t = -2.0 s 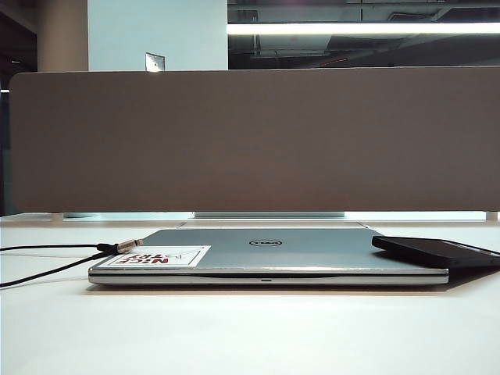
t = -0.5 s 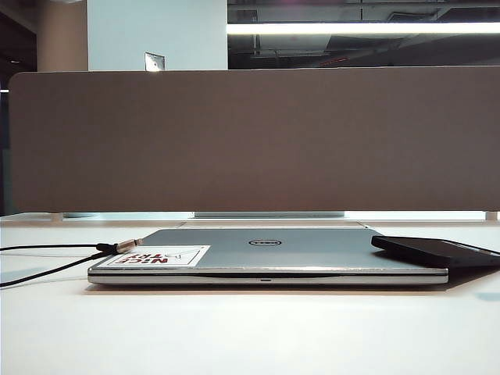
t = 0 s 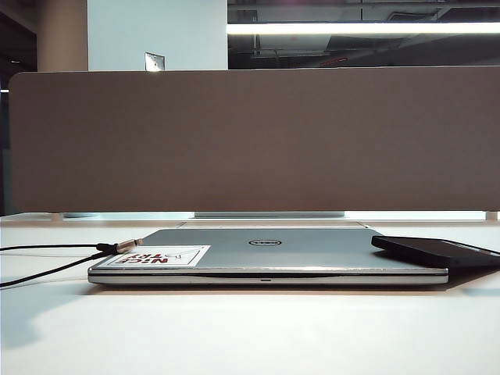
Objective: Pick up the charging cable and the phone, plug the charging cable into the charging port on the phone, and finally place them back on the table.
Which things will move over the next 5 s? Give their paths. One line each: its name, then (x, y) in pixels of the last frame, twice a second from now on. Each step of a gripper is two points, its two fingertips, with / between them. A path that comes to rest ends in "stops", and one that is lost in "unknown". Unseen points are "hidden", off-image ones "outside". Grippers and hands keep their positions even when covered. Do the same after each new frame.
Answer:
robot's left gripper: outside outside (92, 56)/(95, 55) (66, 130)/(69, 130) (75, 172)/(88, 174) (91, 210)/(105, 226) (70, 201)/(81, 224) (71, 217)/(81, 240) (74, 218)/(83, 241) (76, 226)/(85, 249) (76, 226)/(85, 250)
robot's right gripper: outside outside (496, 85)/(498, 86) (470, 61)/(472, 62) (431, 31)/(433, 32) (430, 26)/(431, 27) stops

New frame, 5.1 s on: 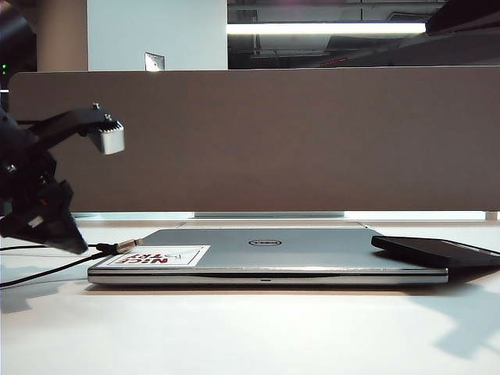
black charging cable with silver plug: (81, 262) (81, 262) (81, 262) (81, 262) (81, 262) (81, 262) (81, 262) (81, 262) (80, 262) (80, 261) (80, 252)
robot's left gripper: (76, 228)/(85, 252) (77, 233)/(86, 258) (78, 241)/(86, 265) (80, 242)/(88, 266) (80, 252)/(88, 277) (84, 248)/(97, 268) (88, 254)/(99, 273) (95, 254)/(104, 274) (102, 249)/(110, 266) (106, 252)/(111, 263) (110, 259)/(111, 262)
robot's right gripper: (430, 27)/(431, 28) (430, 26)/(431, 27) (430, 26)/(431, 27) (430, 26)/(431, 27) (430, 26)/(431, 27) (430, 26)/(431, 27) (429, 21)/(430, 22) (429, 21)/(430, 22) (429, 21)/(430, 22) (427, 9)/(428, 10) (427, 9)/(428, 10)

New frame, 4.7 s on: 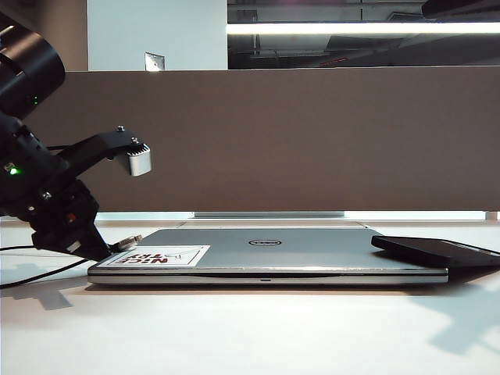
black charging cable with silver plug: (80, 262) (80, 245) (101, 233) (119, 219) (123, 201) (127, 204) stops
robot's left gripper: (108, 258)/(109, 259) (117, 231)/(119, 234) (147, 173)/(150, 175) (207, 150)/(211, 149) (210, 137)/(215, 135) (215, 138)/(219, 136) stops
robot's right gripper: (427, 9)/(428, 10) (427, 9)/(428, 10) (433, 14)/(435, 15) (476, 38)/(478, 40) outside outside (465, 158)/outside (474, 194)/outside (468, 210)/outside (458, 229)/outside (439, 236)/(481, 277)

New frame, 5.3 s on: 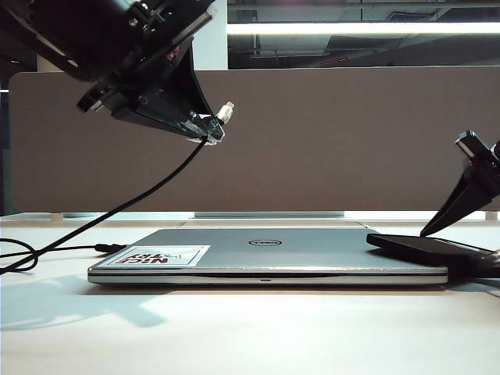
black smartphone: (434, 249) (423, 242) (405, 219) (403, 208) (415, 182) (427, 134) (444, 120) (475, 172) (481, 223) (468, 239) (467, 244)
robot's left gripper: (215, 137)/(220, 135) (215, 137)/(220, 135) (215, 137)/(220, 135) (215, 137)/(220, 135) (215, 137)/(220, 135) (217, 136)/(222, 133) (222, 127)/(227, 125) stops
robot's right gripper: (428, 238)/(467, 279) (419, 225)/(453, 267) (428, 235)/(433, 242) (420, 223)/(424, 228) (439, 189)/(444, 194) (438, 114)/(443, 118) (463, 94)/(470, 97) outside outside (498, 208)/outside (484, 214)/(498, 215)

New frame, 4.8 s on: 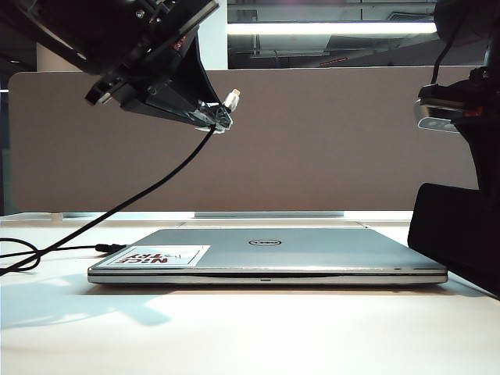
black charging cable with silver plug: (131, 201) (131, 201) (131, 201) (132, 199) (141, 199) (147, 221) (150, 248) (155, 258) (160, 254) stops
black smartphone: (467, 241) (466, 248) (462, 247) (446, 209) (379, 136) (325, 114) (297, 122) (284, 124) (280, 118) (278, 115) (269, 104)
robot's left gripper: (223, 125)/(228, 123) (223, 125)/(228, 123) (223, 125)/(228, 123) (224, 124)/(228, 121) (248, 106)/(252, 103) (255, 128)/(261, 124) (255, 171)/(260, 168) (270, 170)/(275, 166) (276, 155)/(281, 150) (280, 145)/(285, 140) (281, 142)/(285, 137)
robot's right gripper: (494, 208)/outside (480, 230)/outside (461, 242)/(481, 244) (459, 241)/(466, 242) (355, 129)/(360, 133) (312, 111)/(316, 115) (289, 129)/(291, 134) (273, 121)/(275, 127) (270, 102)/(270, 108) (267, 109)/(267, 115) (255, 96)/(256, 102)

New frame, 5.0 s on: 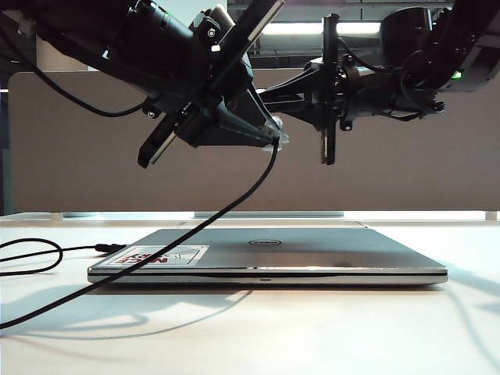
black smartphone: (269, 104) (272, 110) (280, 98) (280, 98) (280, 98) (277, 99) (279, 102) (280, 104) (280, 96) stops
robot's left gripper: (280, 143)/(285, 138) (281, 140)/(286, 135) (281, 141)/(286, 136) (283, 134)/(288, 129) (284, 133)/(288, 128) (284, 132)/(289, 127) (285, 132)/(290, 127) (286, 132)/(291, 127) (288, 126)/(292, 121) stops
robot's right gripper: (256, 97)/(257, 103) (258, 106)/(258, 112) (268, 92)/(268, 98) (267, 91)/(267, 97) (267, 90)/(267, 97) (264, 90)/(264, 96) (264, 95)/(264, 101) (265, 95)/(265, 101) (265, 86)/(265, 92) stops

